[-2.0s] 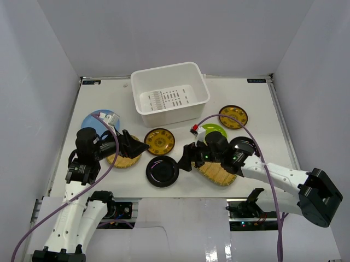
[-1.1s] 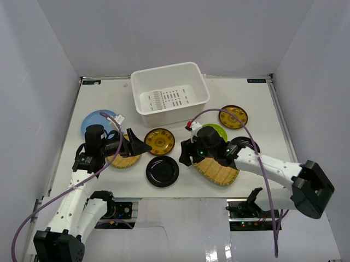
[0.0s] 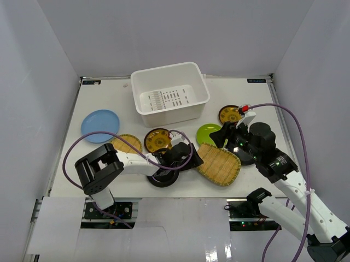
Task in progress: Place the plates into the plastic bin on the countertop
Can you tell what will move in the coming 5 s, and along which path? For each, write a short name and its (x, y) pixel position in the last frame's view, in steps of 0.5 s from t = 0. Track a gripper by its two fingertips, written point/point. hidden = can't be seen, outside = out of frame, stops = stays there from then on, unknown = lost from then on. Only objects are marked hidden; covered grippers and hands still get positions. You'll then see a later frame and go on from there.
fan-shaped woven bamboo tray: (218, 164) (218, 165) (209, 165) (205, 162) (198, 160) (188, 132) (178, 100) (170, 84) (163, 87) (165, 97) (171, 98)
robot's left gripper: (191, 165)/(203, 161) (194, 162)/(198, 160) (188, 158)/(189, 158) (185, 154)/(186, 154) (178, 150)/(179, 149) (155, 144)/(169, 144) (136, 151)/(152, 151) (133, 151)/(149, 151) (130, 155)/(147, 151) (123, 178)/(137, 167) (114, 184)/(124, 169)
robot's right gripper: (210, 134)/(220, 132) (208, 137)/(217, 134) (200, 151)/(212, 146) (201, 152)/(210, 145) (201, 152)/(201, 152) (195, 117)/(196, 117) (188, 95)/(188, 96) (181, 76)/(182, 76) (174, 85)/(174, 85) (165, 81)/(179, 84) (169, 80)/(185, 78)

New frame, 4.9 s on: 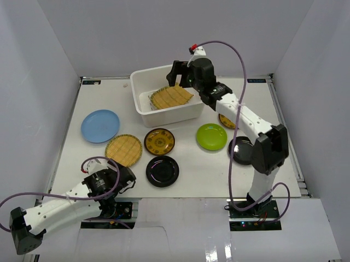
round woven bamboo plate: (124, 151) (124, 150) (125, 146) (130, 144) (134, 138) (145, 142) (151, 127) (164, 101) (173, 94) (176, 99) (176, 99)
blue plate: (100, 126) (100, 126) (100, 126) (100, 126) (100, 126) (100, 126) (100, 126) (100, 126) (100, 126) (100, 124) (100, 115)
yellow patterned plate: (160, 142) (160, 142) (160, 142) (164, 141) (168, 140) stops
robot's left gripper: (115, 185)/(126, 170) (115, 179)/(121, 168) (120, 165)/(123, 157) (123, 158)/(123, 156) (120, 146)/(121, 145) (131, 147)/(132, 146) (121, 139)/(134, 130) (106, 140)/(116, 126) (98, 155)/(103, 139) (96, 145)/(99, 132) (96, 138)/(96, 138)
robot's right gripper: (167, 77)/(184, 76) (166, 122)/(178, 118) (163, 134)/(173, 127) (162, 135)/(173, 128) (159, 140)/(169, 136) (154, 140)/(162, 139) (170, 111)/(170, 111) (182, 72)/(182, 72) (179, 88)/(187, 90) (181, 85)/(193, 87) (192, 101)/(204, 100)

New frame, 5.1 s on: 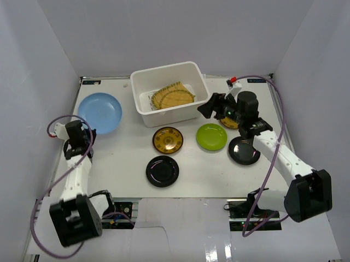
blue plate: (100, 113) (116, 80) (173, 79) (177, 95) (174, 97) stops
yellow patterned plate: (233, 117) (233, 117) (233, 117) (233, 117) (233, 117) (233, 117) (232, 115) (233, 107) (205, 82) (171, 85) (170, 97)
yellow patterned plate: (168, 140) (168, 140) (168, 140) (168, 140) (168, 140) (168, 140) (168, 140) (168, 140) (168, 141) (168, 138) (170, 122)
robot's left gripper: (91, 131)/(91, 131) (115, 88)/(115, 88) (157, 84)/(157, 84) (156, 95)/(166, 91) (151, 81)/(164, 76) (140, 137)/(150, 134) (146, 136)/(155, 132) (148, 143)/(157, 140) (153, 144)/(157, 142) (154, 141)/(154, 141) (154, 131)/(154, 131)
robot's right gripper: (198, 107)/(210, 106) (224, 117)/(227, 118) (224, 121)/(228, 121) (228, 125)/(233, 126) (245, 120)/(254, 125) (245, 120)/(251, 124) (243, 117)/(247, 120) (244, 114)/(244, 114) (222, 73)/(222, 73) (179, 84)/(179, 84) (174, 87)/(186, 87)

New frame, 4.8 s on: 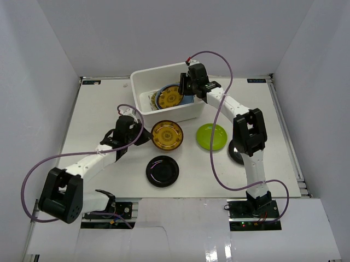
yellow patterned plate: (167, 135) (173, 109) (176, 83) (172, 94) (171, 97) (171, 97) (171, 97) (171, 97) (171, 97) hidden hidden
black plate: (244, 151) (244, 151) (244, 151) (244, 151) (244, 151) (244, 151) (243, 150) (249, 130) (201, 94) (173, 91) (170, 97)
black plate: (162, 171) (162, 171) (162, 171) (162, 171) (162, 171) (162, 171) (162, 171) (162, 171) (163, 171) (162, 164) (166, 126)
robot's left gripper: (152, 136)/(152, 136) (155, 113)/(155, 113) (161, 82)/(161, 82) (156, 92)/(165, 88) (149, 81)/(163, 76) (139, 141)/(153, 138) (137, 163)/(151, 157) (142, 172)/(155, 167) (147, 172)/(152, 171) (150, 167)/(151, 167) (149, 124)/(150, 124)
robot's right gripper: (178, 91)/(183, 91) (181, 75)/(192, 75) (226, 98)/(230, 99) (227, 114)/(234, 115) (241, 131)/(251, 136) (255, 148)/(264, 157) (256, 154)/(258, 156) (267, 143)/(267, 143) (212, 89)/(212, 89) (183, 81)/(183, 81) (176, 88)/(187, 88)

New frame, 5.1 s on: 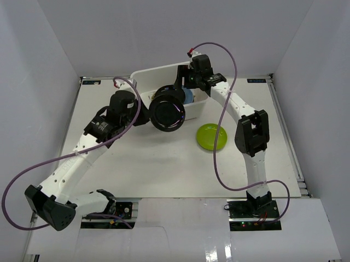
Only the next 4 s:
black plate: (167, 113) (168, 87) (169, 91) (168, 94) stops
green plate: (212, 137) (212, 137) (212, 137) (213, 135) (217, 117) (178, 72) (164, 88) (164, 94) (165, 99)
robot's left gripper: (151, 114)/(151, 114) (155, 87)/(156, 86) (156, 93)/(157, 93) (147, 98)/(162, 93) (130, 99)/(147, 97) (122, 122)/(139, 124) (117, 125)/(134, 125) (119, 127)/(137, 125) (122, 129)/(139, 128)
robot's right gripper: (176, 84)/(187, 84) (236, 89)/(242, 91) (222, 138)/(232, 142) (222, 139)/(225, 140) (237, 115)/(237, 115) (190, 69)/(190, 69) (176, 88)/(180, 89) (182, 82)/(198, 82) (216, 133)/(232, 130)

